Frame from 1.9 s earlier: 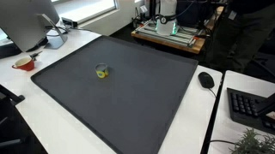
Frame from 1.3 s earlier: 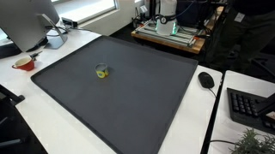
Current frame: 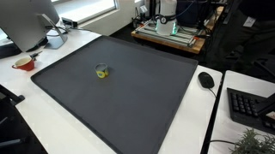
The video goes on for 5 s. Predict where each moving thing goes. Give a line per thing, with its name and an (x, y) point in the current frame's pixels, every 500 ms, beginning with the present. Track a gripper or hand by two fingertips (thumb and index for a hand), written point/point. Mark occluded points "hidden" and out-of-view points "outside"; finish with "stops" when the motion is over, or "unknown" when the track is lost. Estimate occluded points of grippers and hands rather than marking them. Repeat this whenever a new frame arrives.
human hand: outside outside outside outside (260, 1)/(264, 6) outside outside outside outside (241, 0)/(246, 2) (238, 1)/(241, 5)
gripper: outside outside outside/(151, 1) (132, 5)/(149, 12) (124, 17)/(138, 24) (122, 19)/(136, 26) (125, 30)/(136, 33) (119, 42)/(129, 40) (113, 56)/(121, 50) (111, 59)/(119, 52) (106, 69)/(113, 60)

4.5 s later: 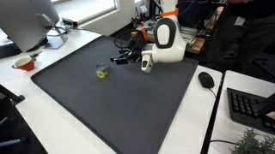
small yellow-labelled tin can: (102, 71) (102, 71) (102, 71) (102, 71) (101, 71) (100, 71) (101, 67) (101, 63) stops
human hand: (241, 0)/(246, 2) (238, 1)/(241, 5) (235, 2)/(236, 9) (232, 2)/(231, 11) (231, 3)/(230, 11) (234, 1)/(232, 9) outside outside outside outside outside
gripper: (111, 59)/(119, 52) (106, 69)/(113, 60) (102, 73)/(109, 64) (98, 76)/(106, 66) (96, 77)/(104, 68) (96, 75)/(102, 69) (97, 73)/(103, 66) (97, 67)/(104, 61) stops

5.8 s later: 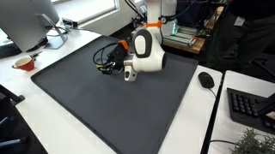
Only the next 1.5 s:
small yellow-labelled tin can: (102, 64) (103, 66) (103, 69) (104, 71)
gripper: (98, 68)/(104, 62) (98, 71)/(104, 65) (99, 75)/(106, 66) (109, 76)/(115, 66)

